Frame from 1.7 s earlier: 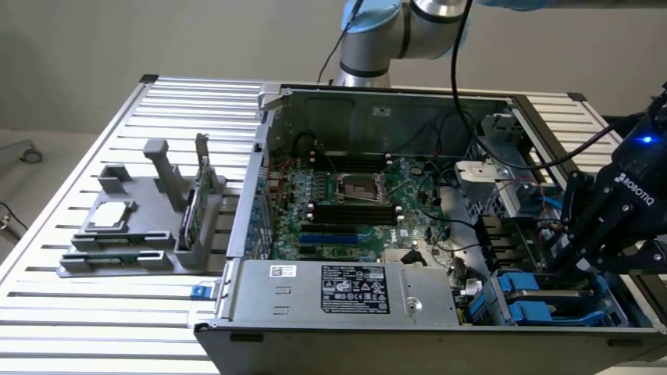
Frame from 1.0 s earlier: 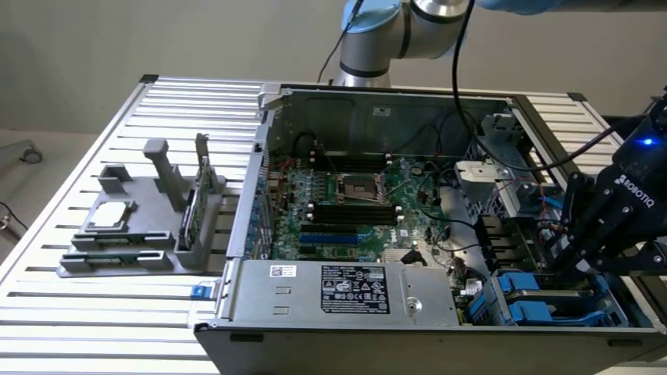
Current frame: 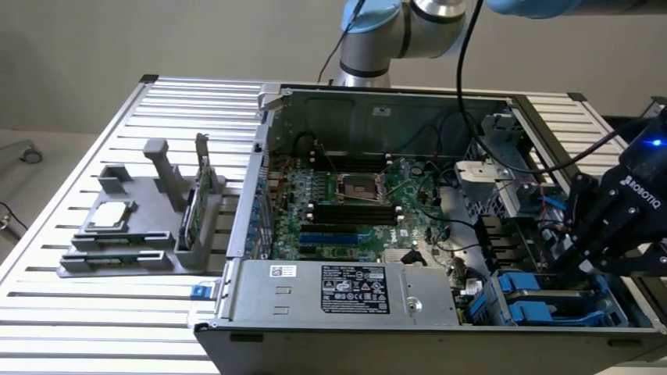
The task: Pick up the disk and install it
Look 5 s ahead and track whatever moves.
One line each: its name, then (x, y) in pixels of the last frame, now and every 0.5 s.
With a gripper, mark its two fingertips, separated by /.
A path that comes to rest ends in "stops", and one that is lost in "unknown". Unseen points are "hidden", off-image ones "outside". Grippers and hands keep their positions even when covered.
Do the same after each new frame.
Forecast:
gripper: (560, 281)/(557, 276) (559, 284)/(556, 279) (559, 288)/(555, 282) (558, 289)/(554, 284) (558, 290)/(555, 284) (560, 290)/(557, 284) (560, 291)/(556, 285) (565, 299)/(551, 276) (575, 300)/(552, 266) (581, 297)/(557, 261) (586, 293)/(562, 257)

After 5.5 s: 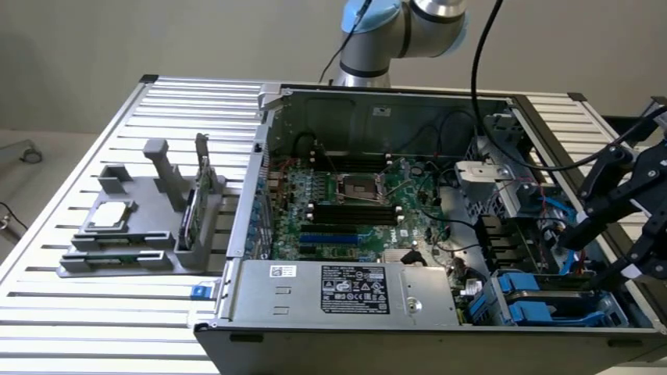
gripper: (590, 288)/(565, 252) (590, 285)/(565, 249) (584, 284)/(559, 248) (576, 282)/(551, 246) (567, 274)/(543, 239) (561, 262)/(538, 228) (564, 258)/(541, 226) (569, 258)/(546, 226) (574, 258)/(550, 226) stops

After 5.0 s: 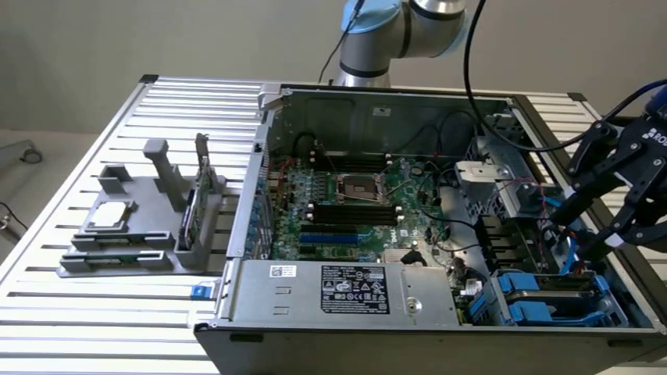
gripper: (578, 261)/(554, 229) (578, 262)/(555, 229) (579, 262)/(556, 229) (581, 260)/(557, 228) (583, 260)/(559, 228) (585, 259)/(561, 228) (583, 258)/(562, 229) (576, 251)/(566, 238) (572, 246)/(569, 241) (572, 246)/(568, 241) (566, 246)/(562, 241)

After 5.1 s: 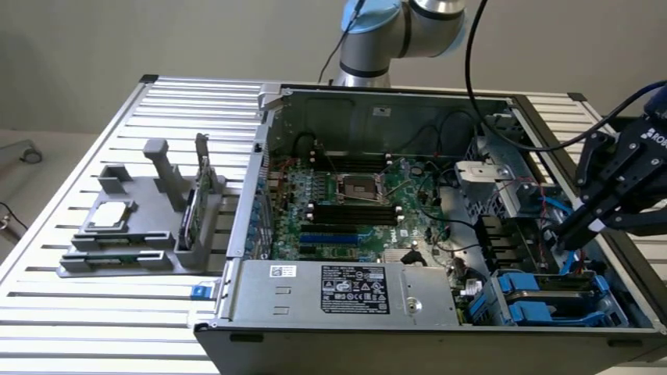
gripper: (564, 246)/(561, 241) (557, 247)/(554, 242) (557, 252)/(554, 247) (555, 261)/(552, 256) (552, 266)/(549, 261) (550, 268)/(547, 263) (551, 273)/(548, 268) stops

